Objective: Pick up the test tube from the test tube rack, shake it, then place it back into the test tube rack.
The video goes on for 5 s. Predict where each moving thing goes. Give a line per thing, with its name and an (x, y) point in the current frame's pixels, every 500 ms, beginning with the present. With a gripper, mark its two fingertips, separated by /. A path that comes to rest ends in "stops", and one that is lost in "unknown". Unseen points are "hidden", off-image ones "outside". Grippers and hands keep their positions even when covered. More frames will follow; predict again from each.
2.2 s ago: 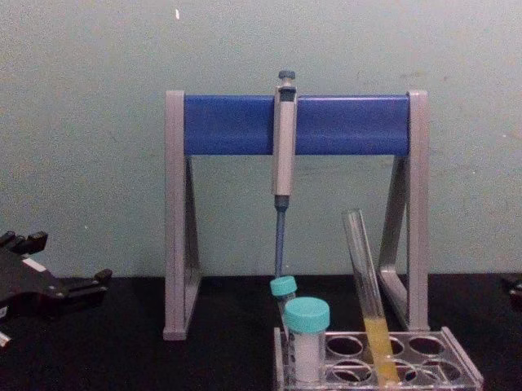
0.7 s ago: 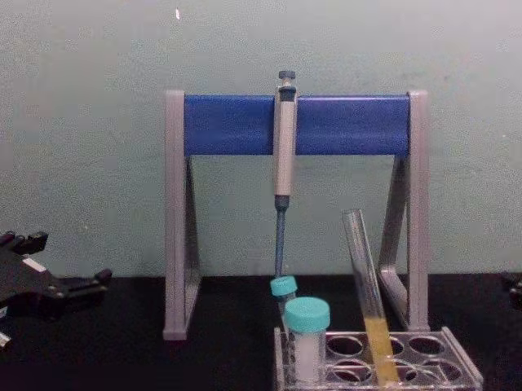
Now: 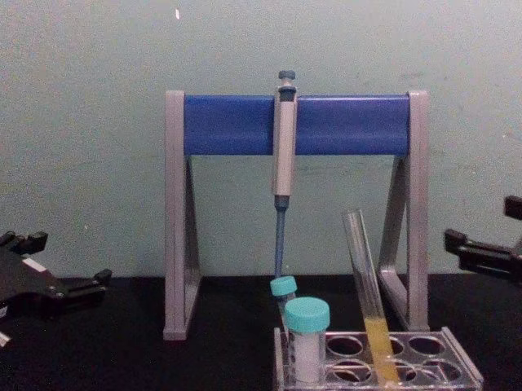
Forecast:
glass test tube with yellow liquid: (371, 302) (371, 302) (371, 302) (371, 302) (371, 302) (371, 302) (371, 302) (374, 301) (375, 301) (374, 296) (382, 251)
robot's right gripper: (450, 237)/(508, 202) (383, 238)/(435, 204) (349, 263)/(398, 228) (341, 269)/(388, 235) (338, 270)/(385, 236) (337, 269)/(384, 236) (341, 266)/(380, 239) (354, 257)/(370, 246) (357, 256)/(369, 248) (357, 253)/(368, 244) (359, 212)/(370, 204)

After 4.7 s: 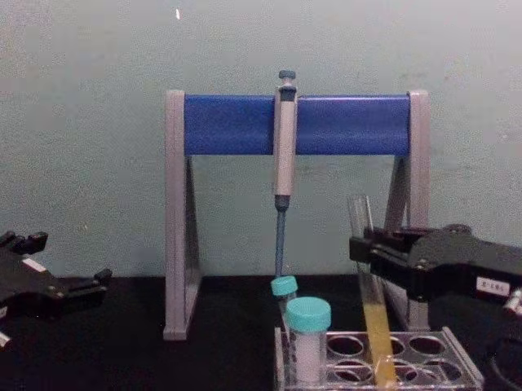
glass test tube with yellow liquid: (373, 293) (388, 223) (412, 182) (416, 182) (392, 197) (447, 230) (435, 206) (428, 193) (435, 209) (441, 190) (432, 180)
robot's right gripper: (356, 244)/(367, 235) (372, 173)/(384, 166) (411, 129)/(424, 123) (410, 129)/(423, 124) (389, 139)/(400, 133) (441, 168)/(450, 162) (455, 142)/(468, 136) (413, 131)/(425, 127) (426, 147)/(435, 142) (454, 141)/(466, 132) (420, 122)/(433, 118)

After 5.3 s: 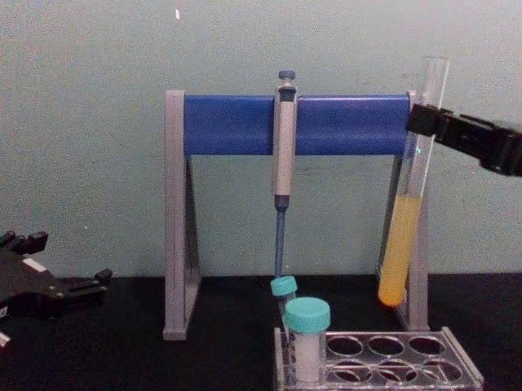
glass test tube with yellow liquid: (413, 182) (457, 205) (471, 186) (435, 185) (430, 190) (443, 214) (416, 222) (396, 235) (385, 253) (382, 274) (380, 288)
robot's right gripper: (414, 115)/(424, 115) (452, 153)/(460, 146) (464, 128)/(477, 120) (415, 125)/(428, 121) (427, 131)/(436, 127) (432, 155)/(443, 149) (409, 161)/(419, 156) (386, 179)/(397, 174) (374, 197)/(385, 191) (373, 222)/(383, 216) (371, 235)/(381, 229)

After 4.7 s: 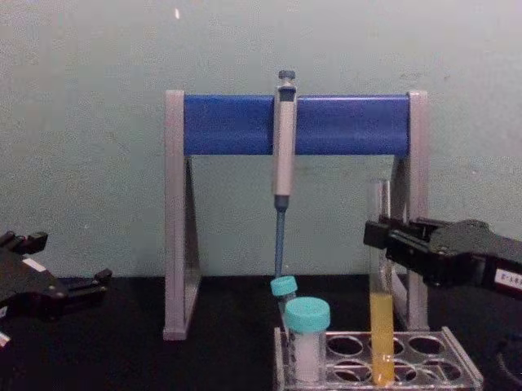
glass test tube with yellow liquid: (381, 283) (380, 292) (379, 298) (379, 302) (380, 302) (374, 301) stops
robot's right gripper: (371, 230)/(381, 224) (370, 239)/(380, 233) (369, 250)/(379, 243) (368, 256)/(378, 250) (369, 255)/(380, 249) (362, 258)/(382, 245) (352, 265)/(391, 240) (367, 229)/(413, 205) (467, 183)/outside (468, 258)/outside (468, 269)/outside

